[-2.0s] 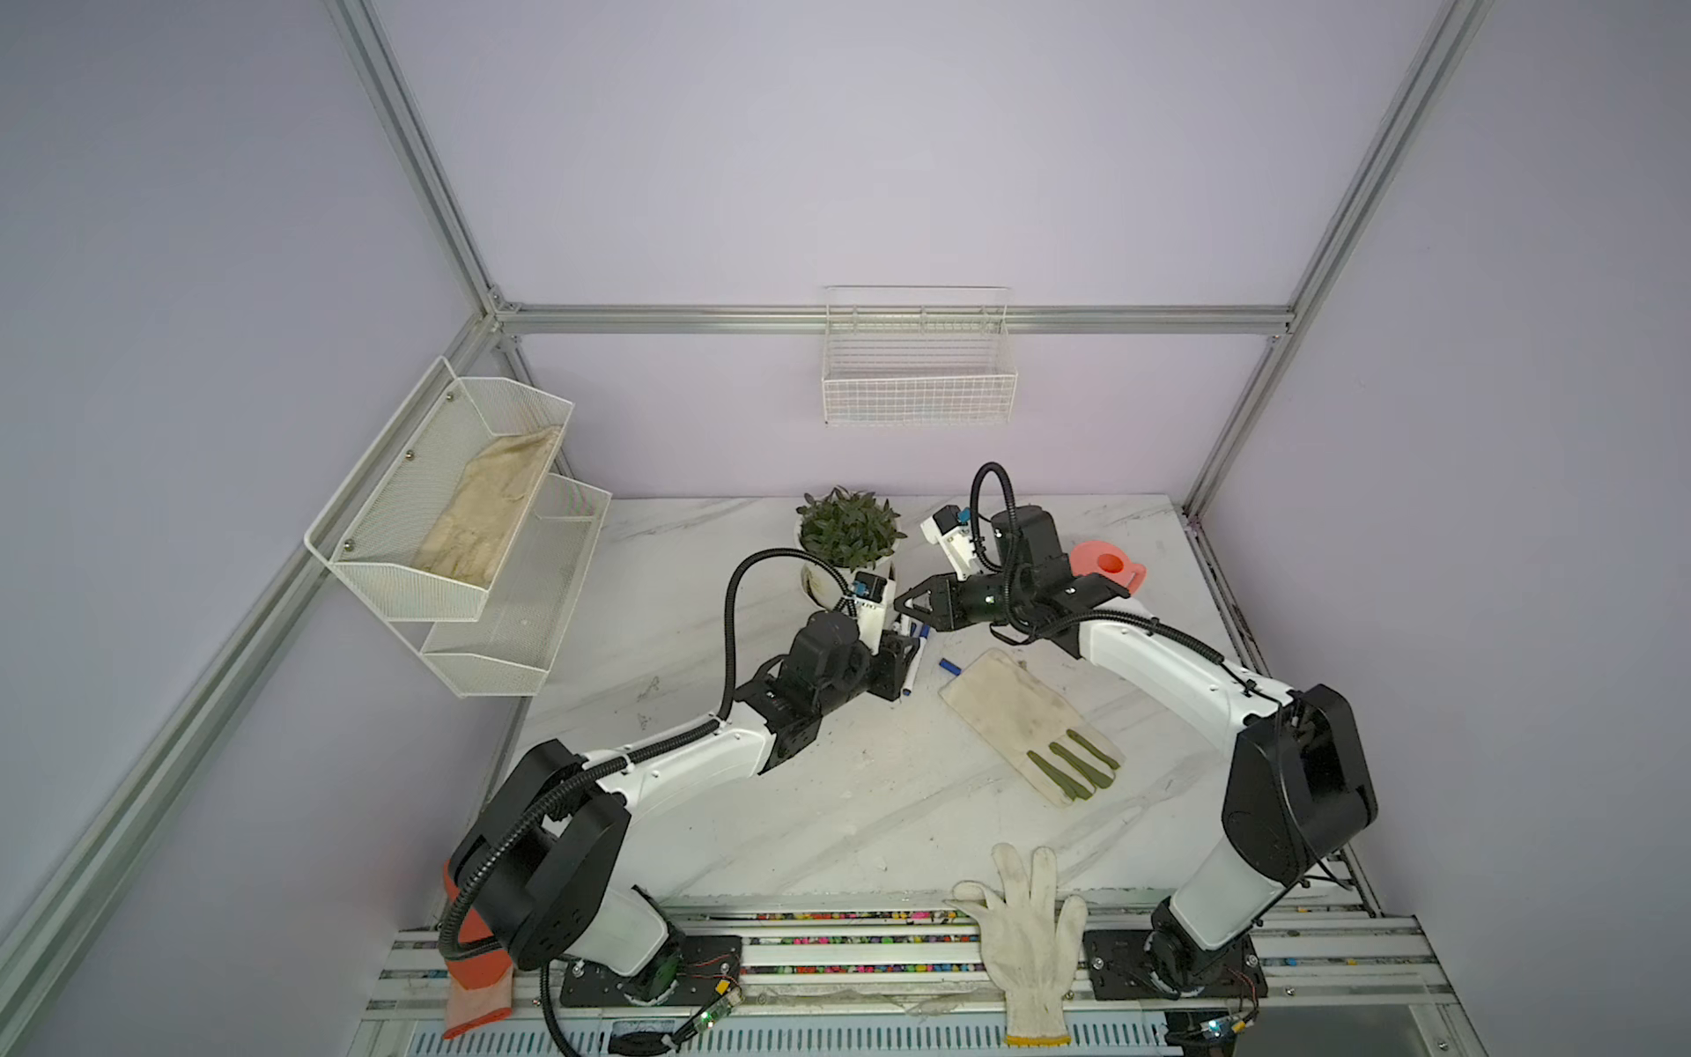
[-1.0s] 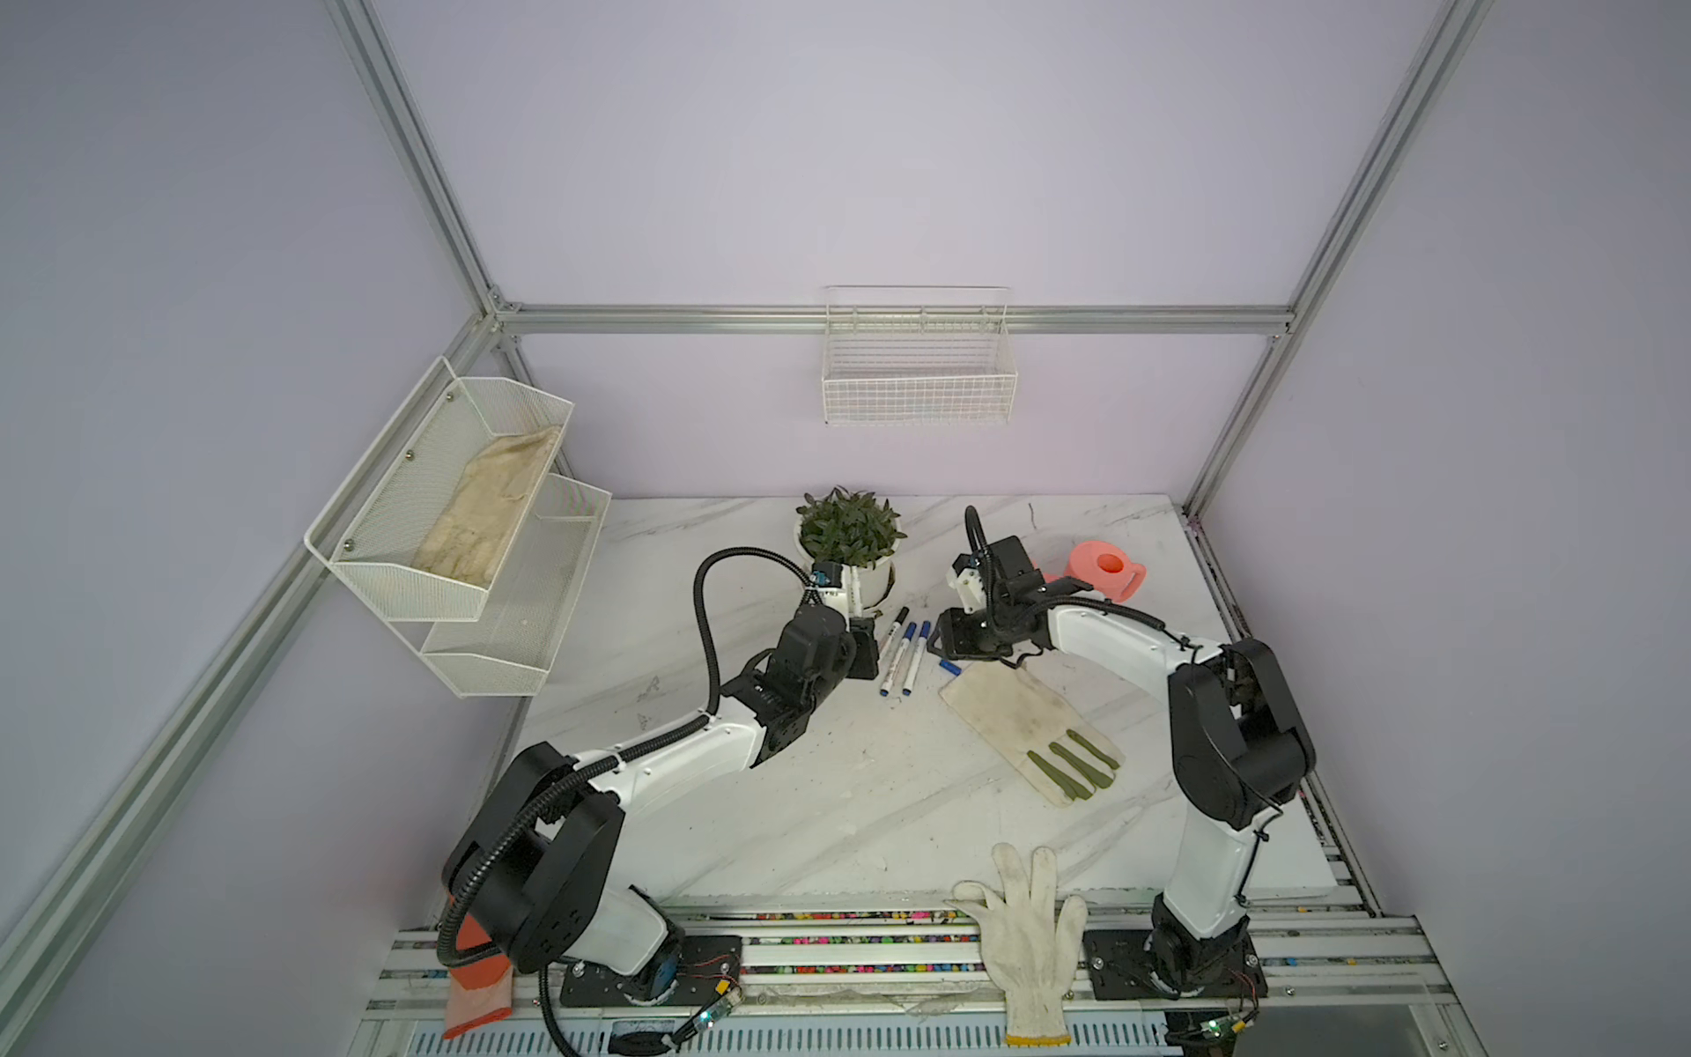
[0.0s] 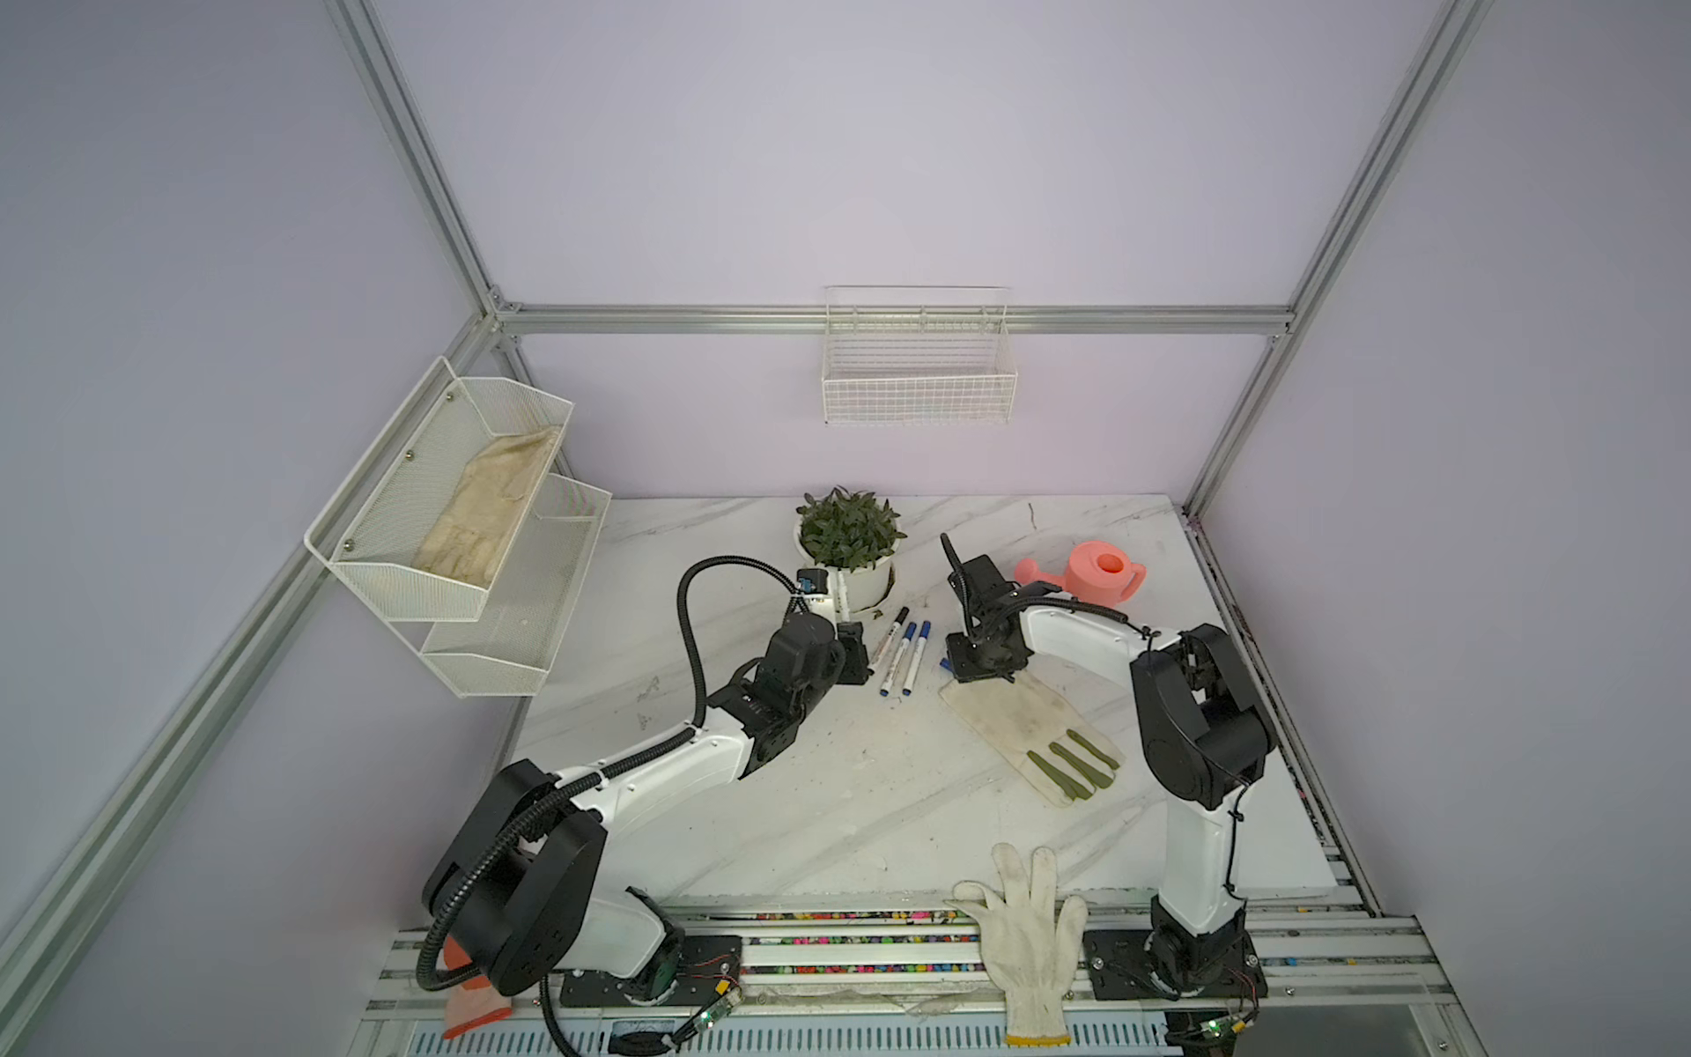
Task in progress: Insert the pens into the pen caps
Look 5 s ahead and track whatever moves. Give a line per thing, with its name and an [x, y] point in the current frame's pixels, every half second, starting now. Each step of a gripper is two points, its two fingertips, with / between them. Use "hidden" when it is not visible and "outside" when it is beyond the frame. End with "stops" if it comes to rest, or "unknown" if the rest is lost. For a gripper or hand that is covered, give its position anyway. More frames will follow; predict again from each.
robot's right gripper: [959, 669]/[980, 666] [960, 652]/[982, 649] [940, 648]/[955, 646] [946, 674]/[960, 671] [943, 680]/[967, 677] [950, 681]/[974, 682] [949, 666]/[972, 664] [950, 653]/[972, 651] [948, 655]/[971, 653] [936, 649]/[959, 648] [932, 638]/[954, 637]

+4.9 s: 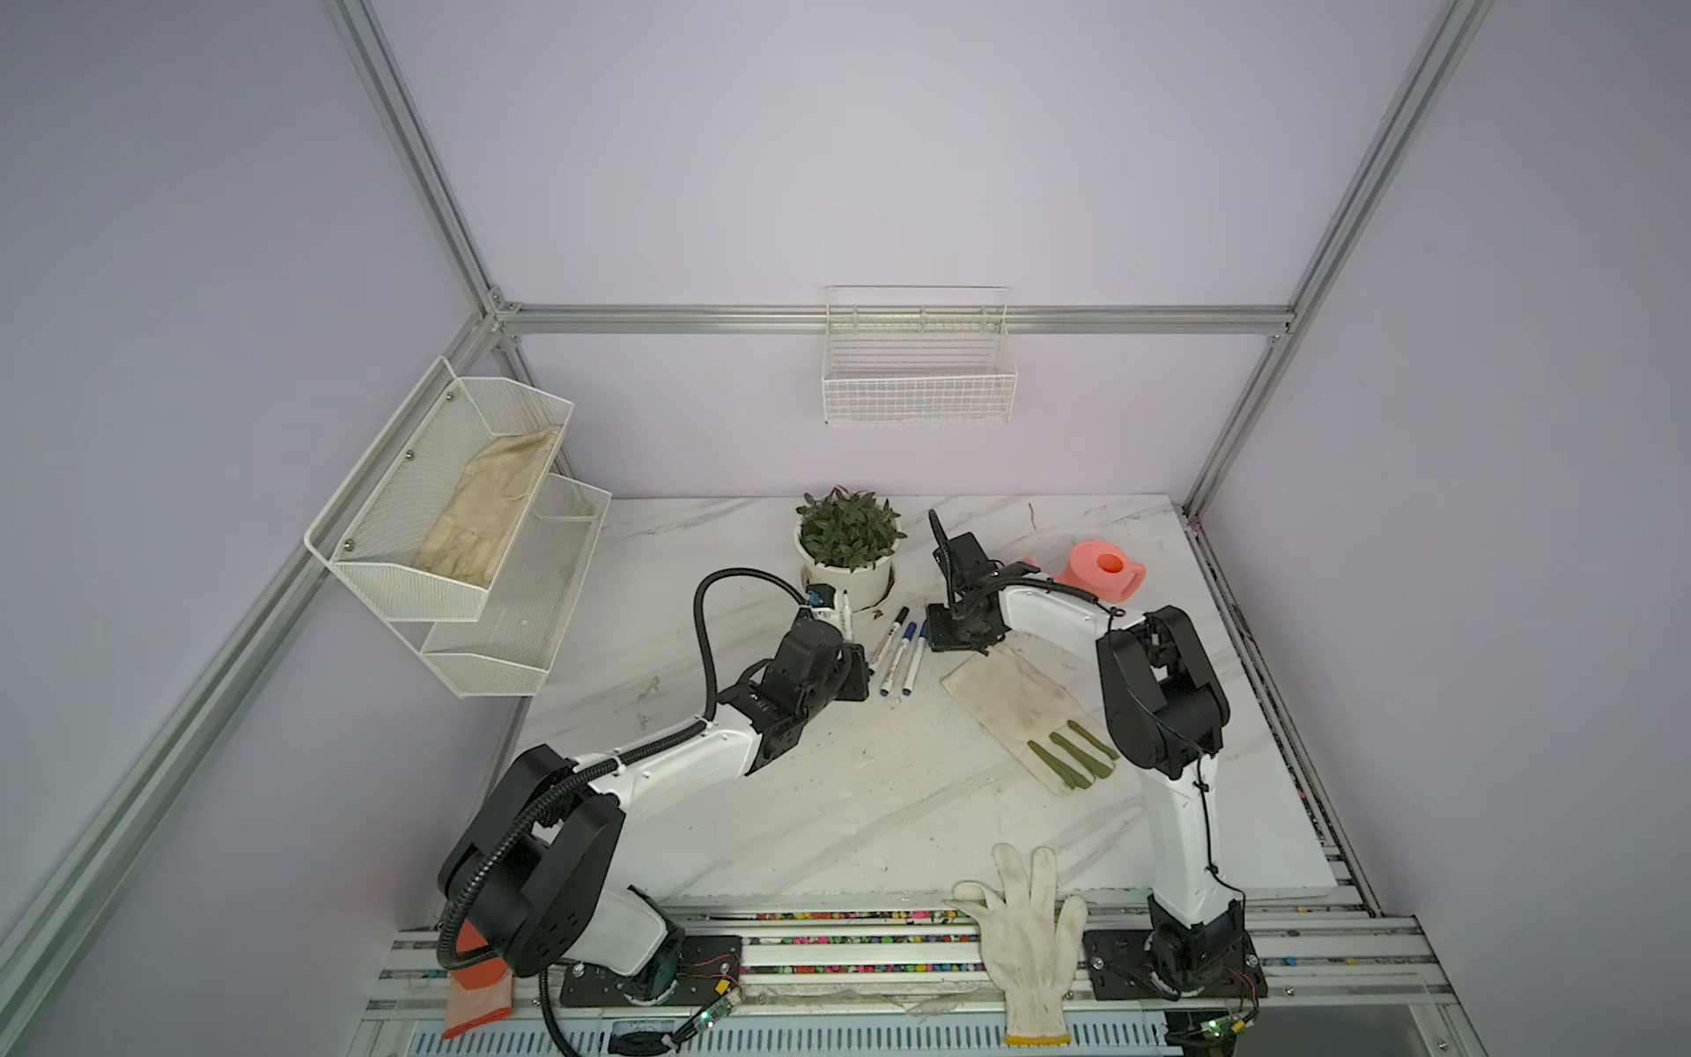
robot's right gripper: [930, 639]/[953, 639] [952, 646]/[976, 644] [950, 641]/[981, 643] [965, 641]/[991, 654] [948, 641]/[971, 658] [954, 645]/[977, 661] [954, 636]/[978, 646] [934, 648]/[960, 649] [942, 628]/[970, 631] [949, 644]/[976, 646] [958, 642]/[983, 642]

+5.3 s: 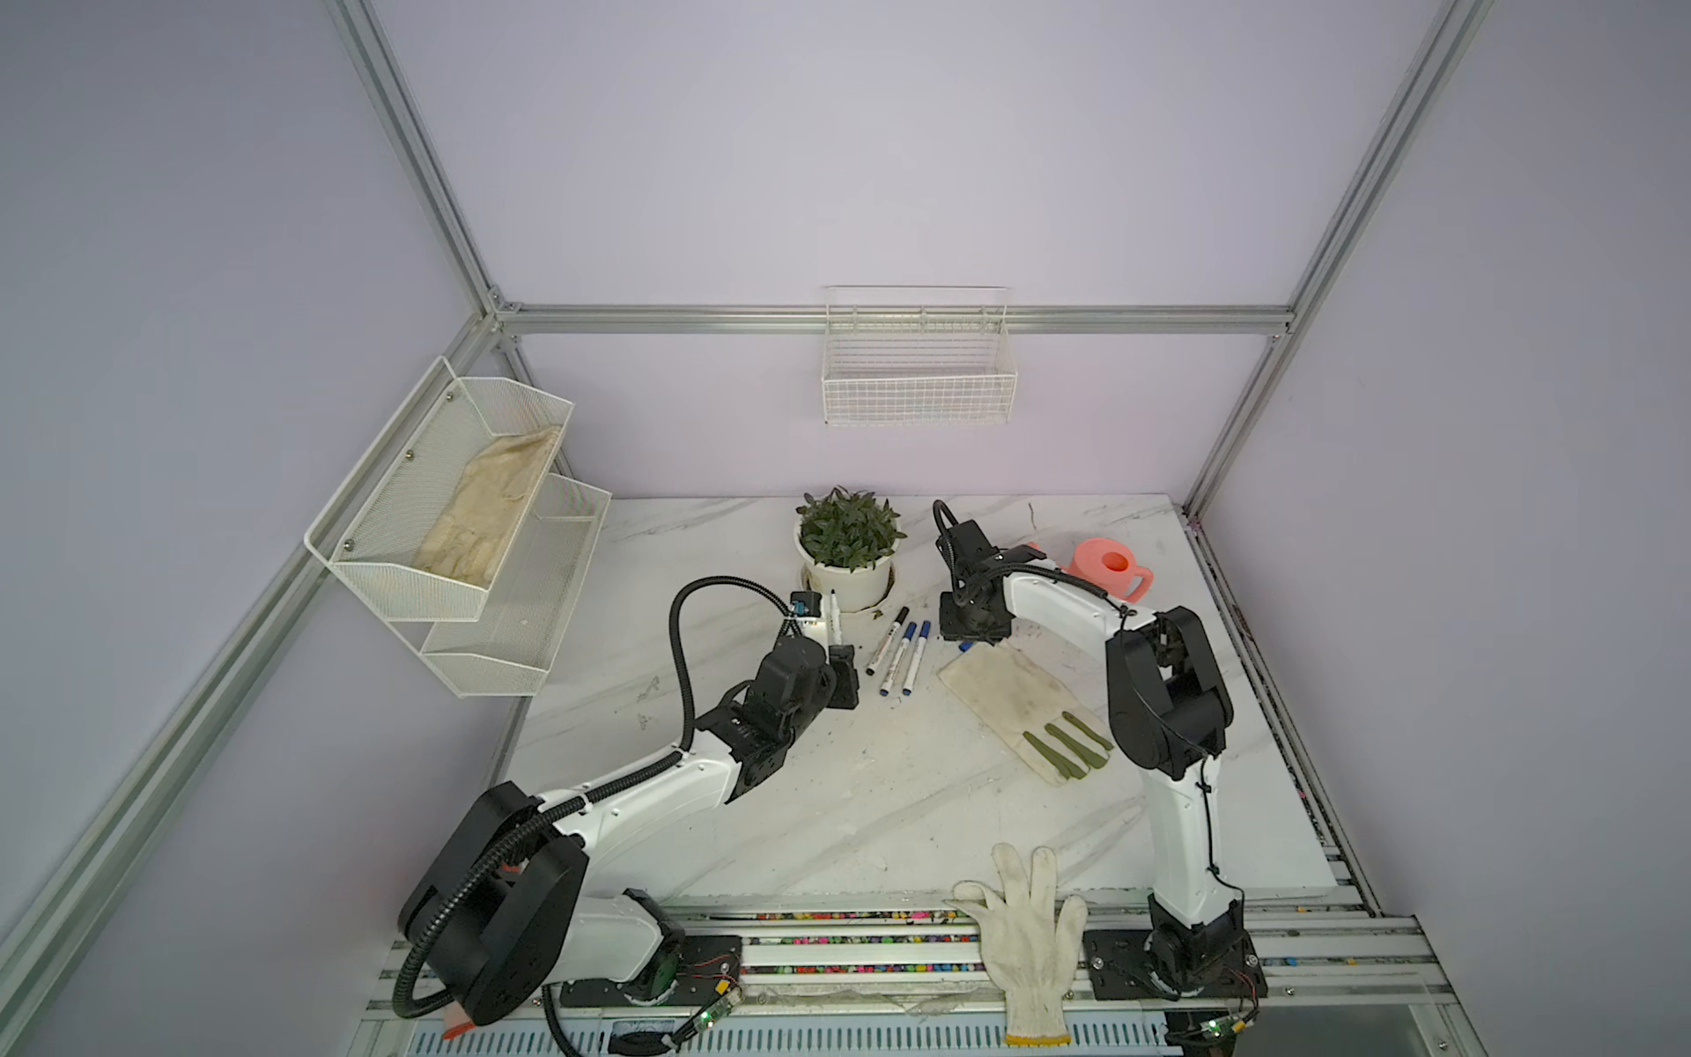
blue pen cap: [967, 645] hidden hidden hidden hidden hidden [963, 628] [967, 632] [963, 618] [941, 561] [908, 599]
white marker pen: [835, 624] [835, 624] [836, 624] [839, 627] [843, 632] [843, 632] [843, 632] [843, 635] [851, 642] [888, 661] [899, 649]
robot's left gripper: [845, 650]/[851, 651] [845, 651]/[850, 652] [845, 651]/[851, 652] [849, 656]/[854, 656] [852, 659]/[857, 659] [851, 659]/[857, 660] [851, 661]/[856, 661] [850, 662]/[855, 662] [855, 666]/[861, 667] [889, 699]/[894, 701] [908, 681]/[912, 683]
robot's right gripper: [953, 628]/[978, 630] [962, 638]/[983, 640] [963, 643]/[975, 643] [963, 633]/[971, 633] [972, 638]/[989, 638] [970, 613]/[990, 613] [953, 612]/[977, 616] [962, 618]/[980, 621] [961, 615]/[967, 615] [933, 538]/[938, 539] [904, 586]/[908, 585]

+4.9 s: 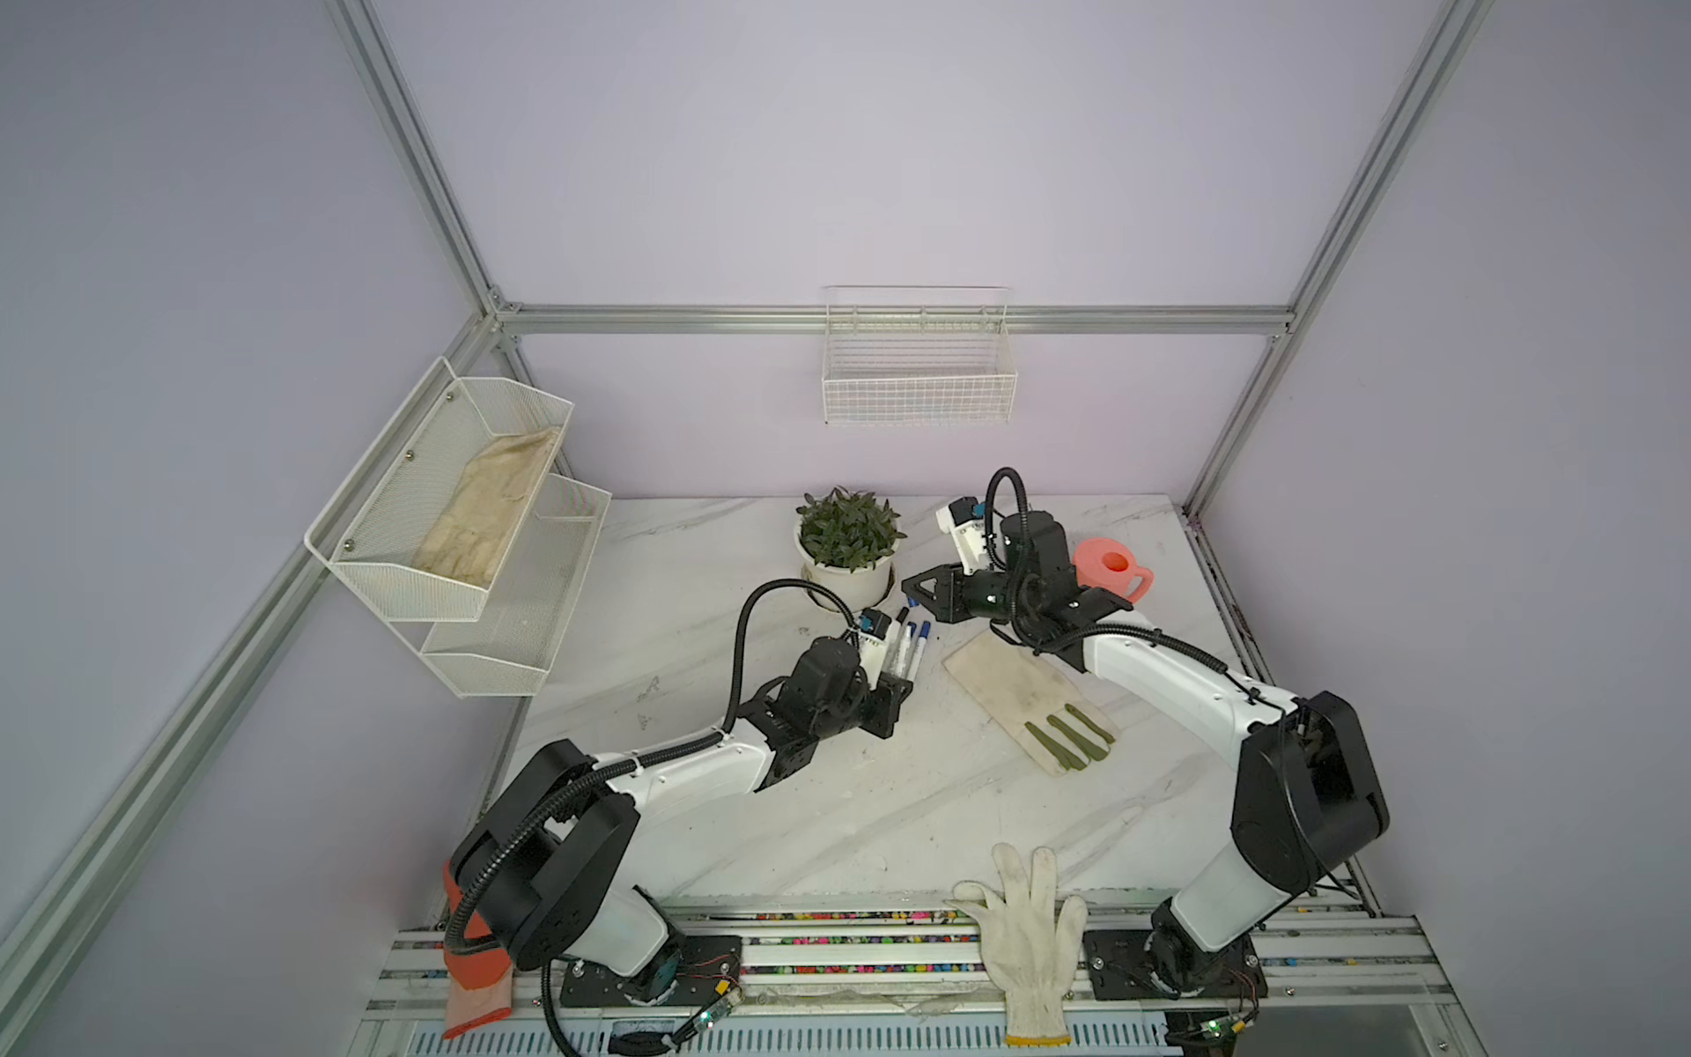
white marker pen: [898, 650] [903, 645] [904, 642] [912, 626] [914, 613] [906, 600] [908, 597] [923, 610] [923, 619] [913, 615] [909, 624]
robot's left gripper: [905, 685]/[909, 688] [910, 678]/[915, 680] [913, 673]/[917, 675] [922, 647]/[927, 648] [922, 640]/[926, 642] [915, 630]/[920, 633] [917, 617]/[922, 620] [930, 625]/[935, 628] [923, 633]/[928, 636] [919, 632]/[924, 633] [912, 643]/[917, 645]
robot's right gripper: [904, 584]/[909, 583] [903, 594]/[908, 593] [899, 598]/[903, 597] [908, 578]/[912, 577] [916, 578]/[919, 576] [916, 575]/[919, 573] [912, 571]/[929, 564] [915, 557]/[927, 554] [912, 577]/[917, 576] stops

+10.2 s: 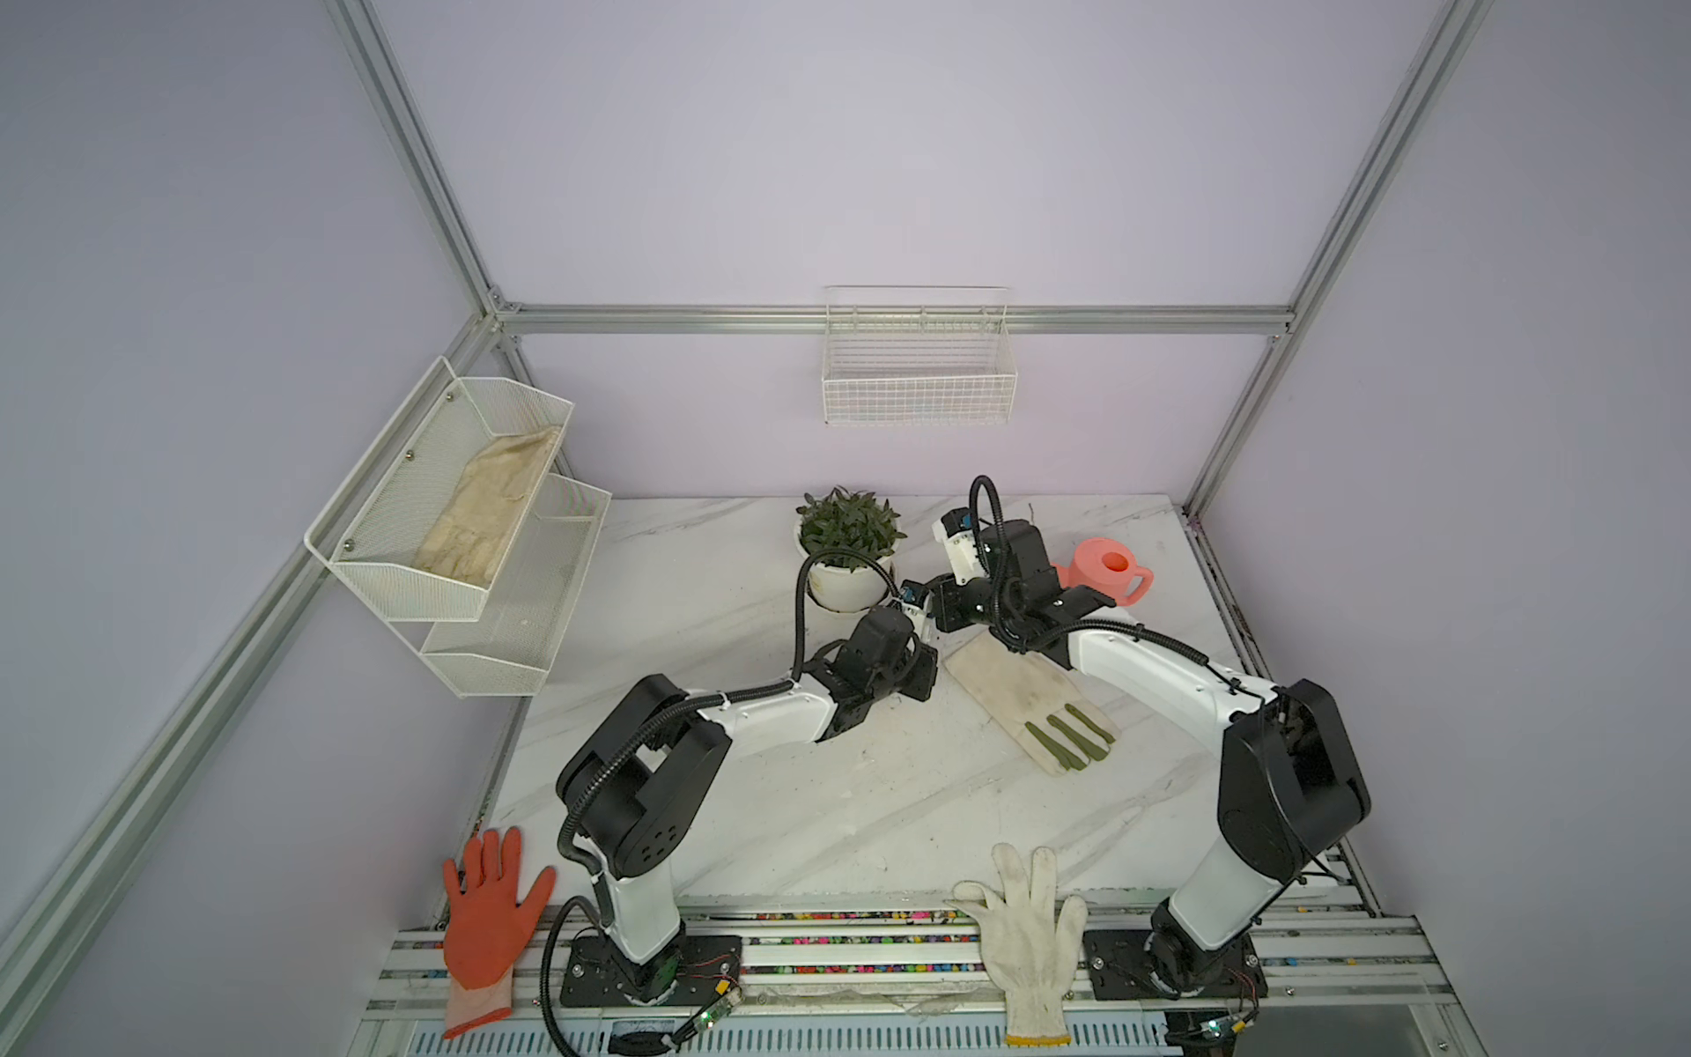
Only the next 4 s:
blue pen cap: hidden [947, 597] [950, 595] [943, 599] hidden hidden hidden [943, 637] [943, 637]
white marker pen: [925, 632] [934, 624] [940, 625] [937, 630] hidden hidden hidden [933, 669] [933, 669]
robot's left gripper: [923, 645]/[928, 646] [936, 640]/[941, 643] [943, 641]/[949, 644] [931, 638]/[936, 639] [934, 678]/[938, 680] [929, 675]/[945, 680] [925, 657]/[946, 664] [717, 616]/[786, 615] [633, 661]/[698, 651]
robot's right gripper: [921, 603]/[927, 601] [938, 593]/[943, 592] [942, 588]/[949, 587] [965, 582]/[984, 586] [985, 583]/[1004, 590] [987, 584]/[1005, 591] [1014, 574]/[1036, 580] [1086, 623]/[1126, 633] [1083, 610]/[1134, 619]

